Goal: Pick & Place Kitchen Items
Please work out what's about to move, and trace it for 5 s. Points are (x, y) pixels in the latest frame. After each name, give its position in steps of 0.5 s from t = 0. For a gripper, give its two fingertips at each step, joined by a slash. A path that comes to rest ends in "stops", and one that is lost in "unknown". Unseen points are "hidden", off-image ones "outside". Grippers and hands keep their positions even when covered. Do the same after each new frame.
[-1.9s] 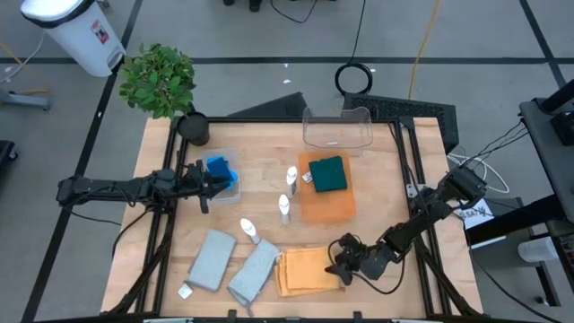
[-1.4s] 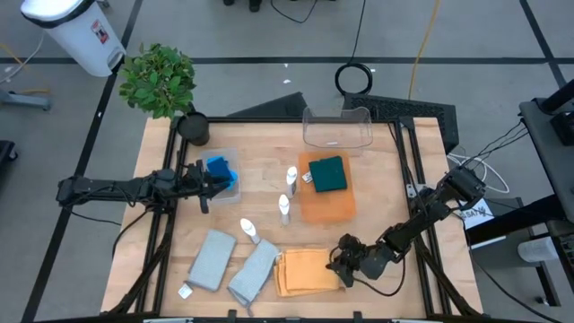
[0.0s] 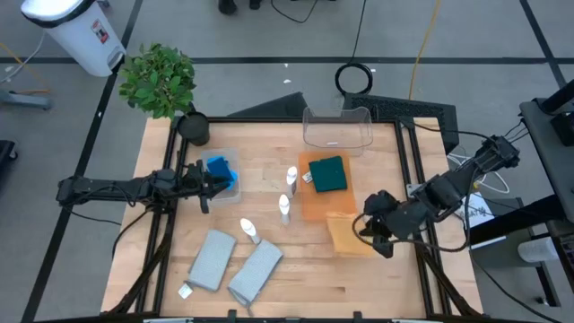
orange cloth: (352, 234) (355, 227) (355, 213) (340, 179) (329, 157) (328, 155) (328, 155) (326, 160) (325, 168) (325, 176) (325, 180)
robot's right gripper: (361, 231)/(361, 231) (380, 220)/(380, 220) (368, 198)/(368, 198) (353, 157)/(353, 157) (339, 138)/(339, 138) (328, 142)/(328, 142) (327, 140)/(327, 140) (328, 155)/(328, 155) (328, 170)/(328, 170) (332, 185)/(332, 185) (331, 192)/(331, 192)

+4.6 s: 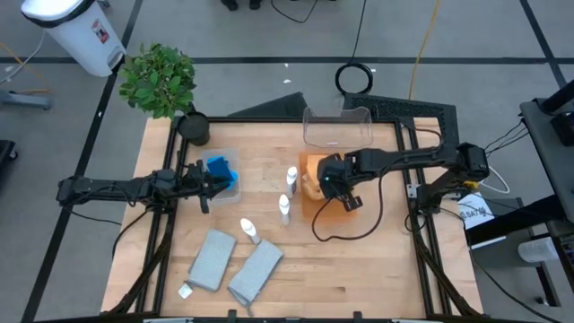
orange cloth: (325, 178) (325, 181) (325, 185) (325, 188) stops
robot's right gripper: (332, 187)/(332, 187) (331, 193)/(331, 192) (328, 207)/(328, 206) (325, 209)/(323, 202) (325, 193)/(324, 180) (328, 188)/(328, 187) (326, 186)/(326, 186) (320, 172)/(320, 172) (319, 173)/(319, 173) (319, 197)/(319, 197) (321, 216)/(321, 216)

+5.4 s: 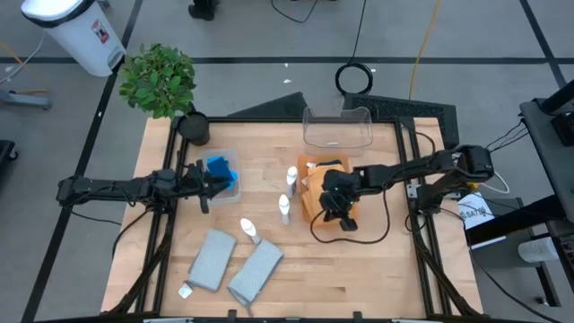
robot's right gripper: (323, 219)/(323, 219) (323, 221)/(323, 221) (317, 209)/(317, 209) (316, 188)/(316, 188) (316, 183)/(316, 183) (337, 191)/(337, 191) (337, 195)/(337, 195) (336, 185)/(336, 185) (349, 178)/(349, 178) (359, 178)/(359, 178) (362, 179)/(362, 179)

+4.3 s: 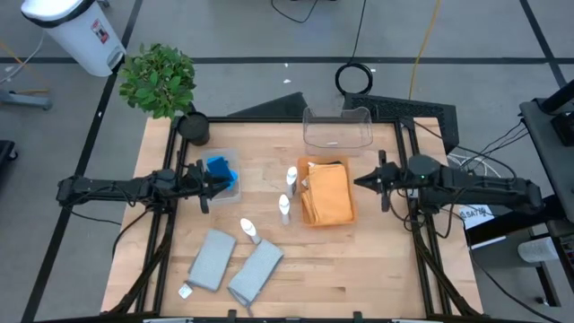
gray cloth with white tag: (212, 260) (212, 260) (212, 260) (212, 260) (212, 260) (212, 260) (212, 260) (212, 260) (212, 260) (212, 260) (223, 253)
robot's left gripper: (230, 180)/(231, 185) (230, 180)/(231, 185) (230, 180)/(231, 185) (231, 184)/(231, 189) (228, 192)/(225, 195) (224, 215)/(217, 227) (222, 236)/(219, 249) (223, 232)/(221, 245) (216, 234)/(213, 247) (213, 242)/(213, 243) (220, 240)/(219, 242)

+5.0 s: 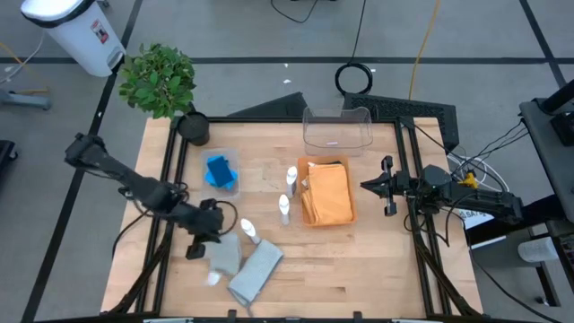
gray cloth with white tag: (223, 253) (227, 266) (272, 250) (287, 238) (292, 230) (294, 222) (295, 214) (296, 218) (297, 218) (303, 213) (321, 196)
robot's left gripper: (220, 240)/(219, 242) (222, 246)/(222, 248) (268, 238)/(267, 239) (284, 223)/(284, 224) (288, 221)/(288, 223) (291, 205)/(290, 207) (290, 197)/(290, 198) (290, 202)/(290, 204) (292, 203)/(292, 205) (294, 203)/(294, 207) (294, 196)/(294, 202)
robot's right gripper: (362, 184)/(362, 184) (362, 184)/(362, 184) (362, 186)/(362, 186) (370, 181)/(370, 181) (371, 178)/(371, 178) (352, 167)/(352, 166) (307, 191)/(306, 173) (294, 209)/(292, 192) (294, 209)/(294, 198) (300, 204)/(300, 204) (324, 181)/(324, 181)

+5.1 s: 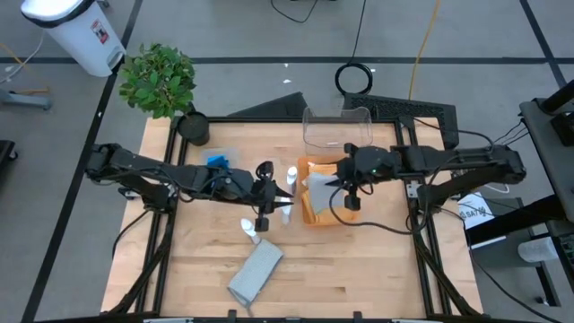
gray cloth with white tag: (325, 192) (328, 203) (330, 208) (328, 202) (331, 179) (332, 178) (331, 195) (331, 204) (331, 202) (331, 195) (330, 192)
robot's right gripper: (327, 180)/(327, 180) (330, 191)/(330, 191) (332, 202)/(332, 202) (330, 197)/(330, 197) (336, 166)/(337, 166) (340, 170)/(340, 170) (332, 186)/(332, 185) (331, 196)/(331, 196) (330, 188)/(330, 188) (329, 176)/(329, 176) (323, 176)/(323, 176)

